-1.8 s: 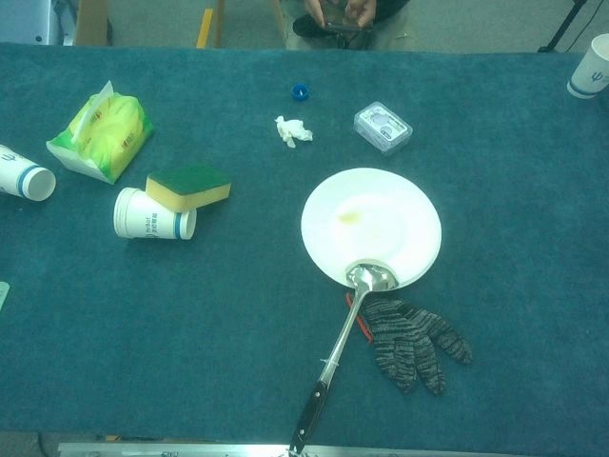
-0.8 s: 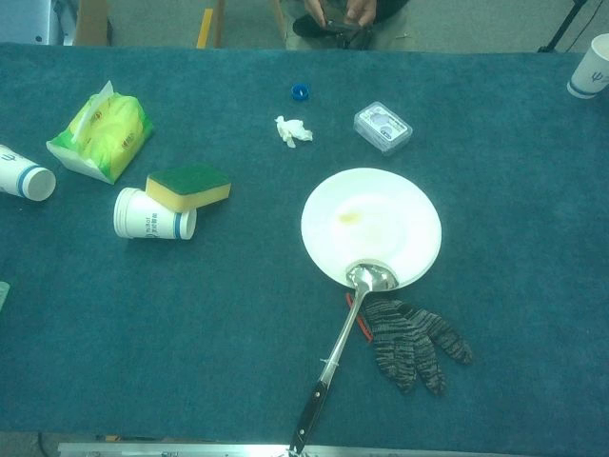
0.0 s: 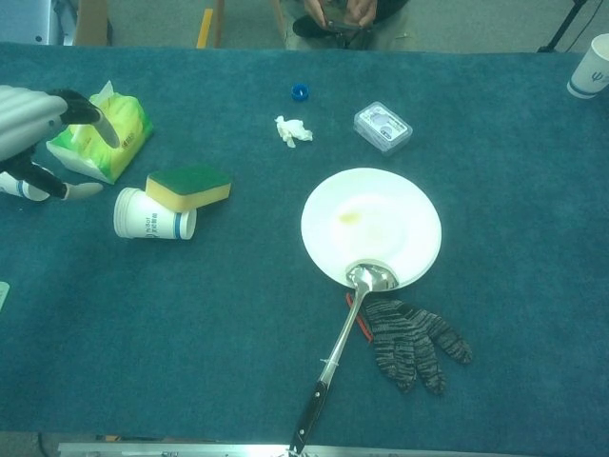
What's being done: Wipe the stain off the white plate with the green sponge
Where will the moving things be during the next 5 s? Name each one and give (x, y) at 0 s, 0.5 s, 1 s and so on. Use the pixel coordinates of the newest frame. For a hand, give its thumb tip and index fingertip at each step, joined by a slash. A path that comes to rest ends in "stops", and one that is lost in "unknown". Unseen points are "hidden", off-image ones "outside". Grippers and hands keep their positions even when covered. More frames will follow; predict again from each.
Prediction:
green and yellow sponge: (188, 188) (188, 188) (188, 188) (188, 188) (188, 188) (187, 186) (185, 186) (186, 185) (206, 190) (252, 197) (308, 206)
stack of white paper cups: (154, 215) (154, 215) (154, 215) (154, 215) (154, 215) (154, 215) (150, 216) (143, 217) stops
left robot hand: (101, 188)/(117, 146) (156, 191)/(156, 148) (190, 203)/(188, 153) (200, 208)/(199, 157) (201, 207)/(201, 161) (193, 203)/(191, 157) (187, 202)/(178, 164) (182, 201)/(177, 166) (197, 205)/(197, 169) (242, 212)/(242, 177) (294, 221)/(297, 185)

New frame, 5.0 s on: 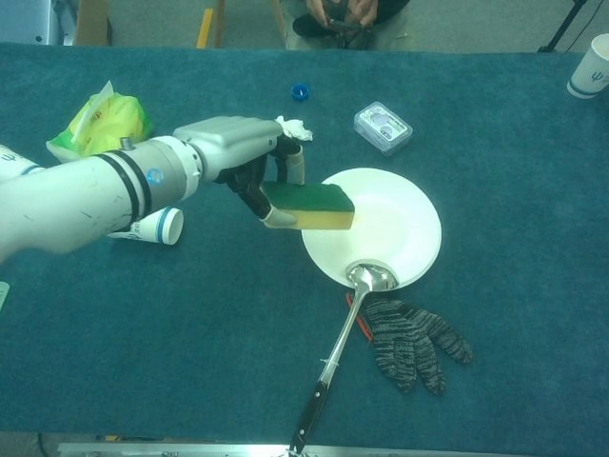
green and yellow sponge: (308, 206) (324, 221) (333, 229) stops
left robot hand: (294, 221)/(297, 185) (306, 228)/(321, 184) (308, 224)/(334, 165) (267, 202)/(301, 122) (176, 182)/(212, 92) (91, 169)/(119, 75) outside outside outside outside outside
right robot hand: outside outside outside outside outside outside (513, 221)/(490, 112) (434, 231)/(401, 133) (375, 238)/(344, 163) (353, 244)/(327, 181) (343, 249)/(323, 191)
human hand on the left: (337, 2)/(327, 27) (332, 2)/(326, 27) (330, 5)/(325, 26) (329, 6)/(324, 26) (324, 3)/(325, 26) stops

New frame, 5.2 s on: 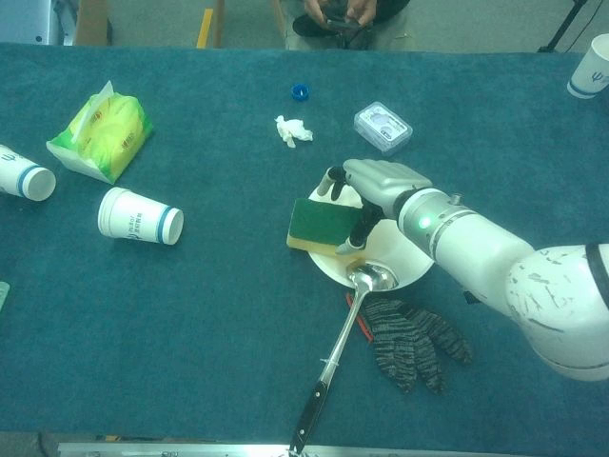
green and yellow sponge: (326, 228) (323, 217) (372, 207) (395, 208) (380, 216) (384, 217) (396, 216) (382, 219) (374, 216) (357, 197) (359, 217)
white plate: (371, 229) (371, 229) (371, 229) (371, 229) (371, 229) (371, 229) (371, 230) (365, 230) (356, 230) stops
right robot hand: (337, 250)/(320, 194) (330, 239)/(316, 190) (381, 229)/(361, 181) (403, 229)/(382, 183) (387, 237)/(367, 192) (390, 237)/(371, 193) (403, 236)/(383, 193) (390, 239)/(369, 196) (382, 236)/(361, 193) (364, 219)/(346, 172) (367, 237)/(347, 194)
human hand on the left: (324, 3)/(325, 27) (279, 11)/(284, 25) outside outside outside outside outside outside outside outside outside
human hand on the right: (350, 11)/(362, 25) (356, 15)/(366, 30) (357, 15)/(368, 28) (358, 15)/(369, 28) (358, 15)/(370, 27) (359, 14)/(371, 26) (361, 14)/(372, 26) (362, 14)/(373, 26) stops

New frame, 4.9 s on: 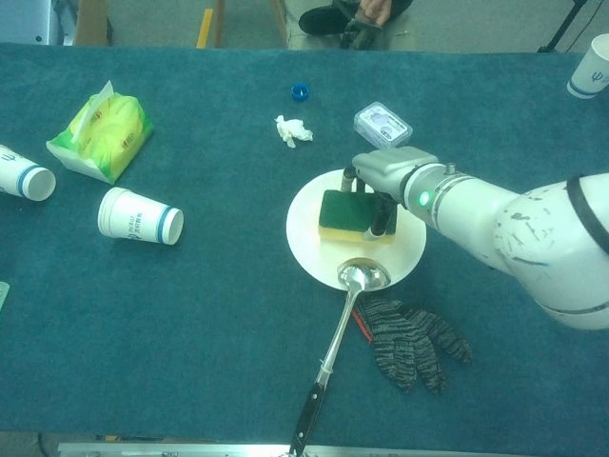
green and yellow sponge: (358, 216) (364, 223) (388, 215) (374, 216) (355, 219) (398, 207) (381, 215) (350, 219) (344, 217) (387, 200) (425, 193)
white plate: (356, 230) (356, 230) (356, 230) (356, 230) (356, 230) (356, 230) (352, 231) (336, 236) stops
right robot hand: (365, 236)/(345, 192) (372, 241)/(352, 199) (394, 234)/(373, 191) (383, 237)/(360, 193) (365, 240)/(341, 196) (407, 228)/(383, 183) (390, 237)/(365, 193) (361, 240)/(336, 196) (354, 238)/(329, 194) (396, 220)/(372, 175) (434, 213)/(410, 167)
human hand on the left: outside (233, 34)/(221, 41) (281, 12)/(276, 21) (326, 12)/(325, 26) (332, 7)/(329, 32) stops
human hand on the right: (367, 14)/(379, 25) (361, 12)/(371, 22) (348, 9)/(363, 23) stops

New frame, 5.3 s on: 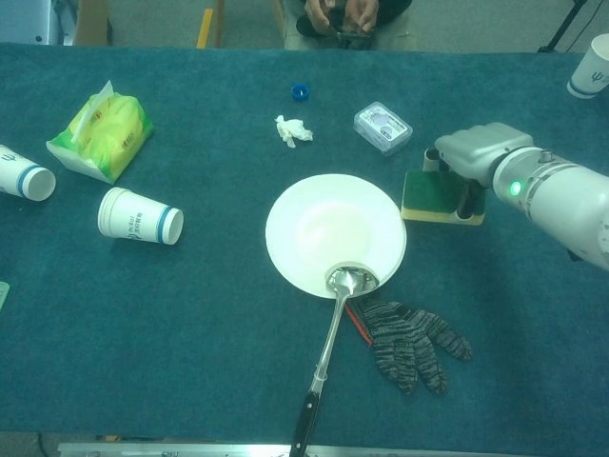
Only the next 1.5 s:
right robot hand: (454, 218)/(429, 172) (460, 209)/(430, 137) (502, 167)/(488, 84) (592, 138)/(607, 55)
human hand on the left: (332, 6)/(328, 31) (342, 6)/(332, 32) (344, 12)/(337, 36) (364, 11)/(357, 33)
human hand on the right: (351, 10)/(363, 28) (353, 10)/(365, 29) (355, 10)/(366, 27) (370, 10)/(378, 23)

